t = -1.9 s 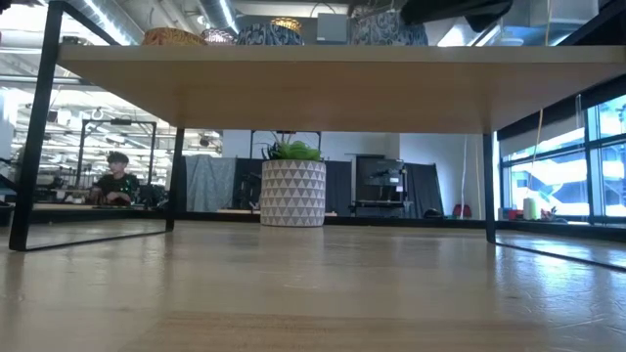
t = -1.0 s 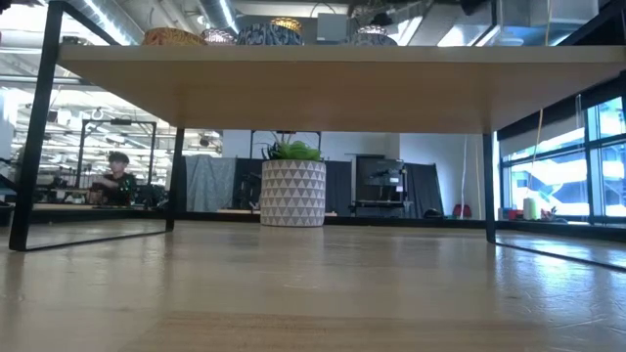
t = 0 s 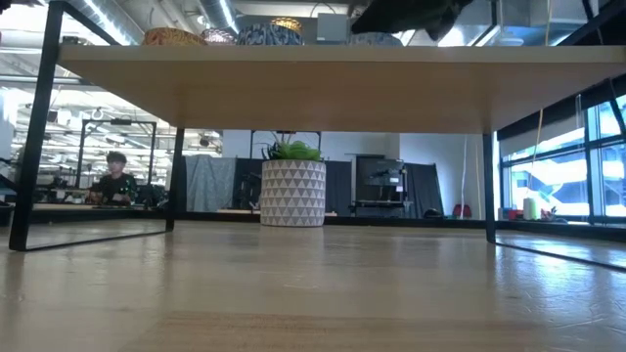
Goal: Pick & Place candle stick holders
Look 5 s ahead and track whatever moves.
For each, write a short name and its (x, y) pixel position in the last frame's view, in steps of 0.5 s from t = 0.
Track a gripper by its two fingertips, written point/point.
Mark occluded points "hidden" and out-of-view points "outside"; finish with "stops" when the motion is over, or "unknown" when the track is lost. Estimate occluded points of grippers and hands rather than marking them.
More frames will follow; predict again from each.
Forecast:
light blue patterned candle holder: (374, 48) (374, 48) (374, 48) (375, 48) (375, 48) (378, 46) (382, 42) stops
robot's right gripper: (353, 34)/(353, 34) (363, 22)/(363, 22) outside (377, 35)/(377, 35) (381, 40)/(381, 40) (385, 36)/(385, 36) (387, 33)/(387, 33) (388, 22)/(388, 22) outside outside (386, 31)/(386, 31)

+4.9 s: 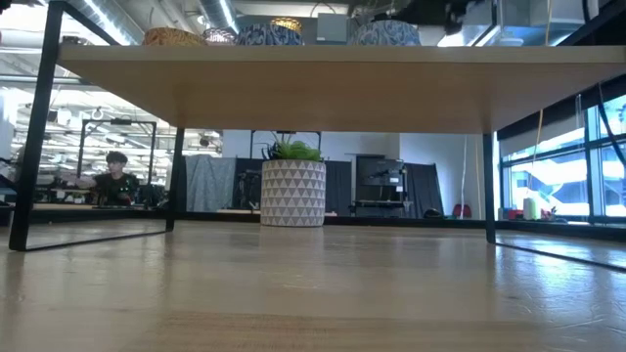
robot's right gripper: (390, 19)/(390, 19) (359, 80)/(359, 80) (353, 92)/(353, 92) (353, 81)/(353, 81) (355, 78)/(355, 78) (353, 80)/(353, 80) (348, 74)/(348, 74) outside outside (330, 26)/(330, 26) (340, 25)/(340, 25)

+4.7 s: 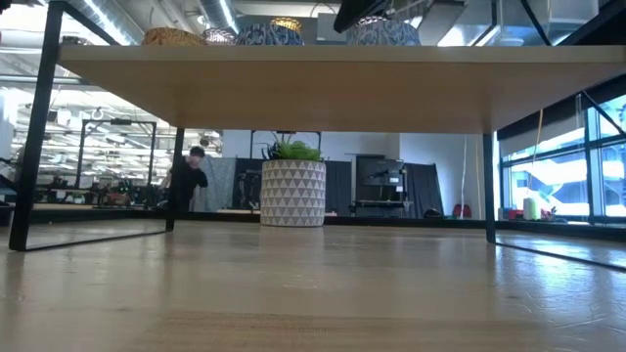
robot's right gripper: (337, 27)/(337, 27) (345, 28)/(345, 28) (334, 19)/(334, 19) outside outside outside outside outside (487, 11)/(487, 11) (473, 64)/(473, 64) (481, 71)/(481, 71)

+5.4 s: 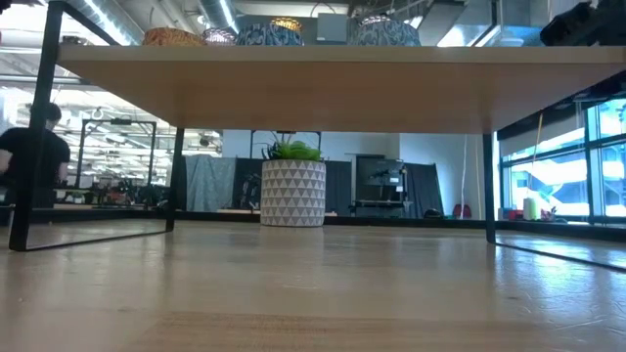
robot's left gripper: outside outside outside outside outside outside outside outside (145, 44)/(144, 44) (160, 69)/(160, 69) (161, 72)/(161, 72)
robot's right gripper: (481, 83)/(481, 83) (482, 98)/(482, 98) stops

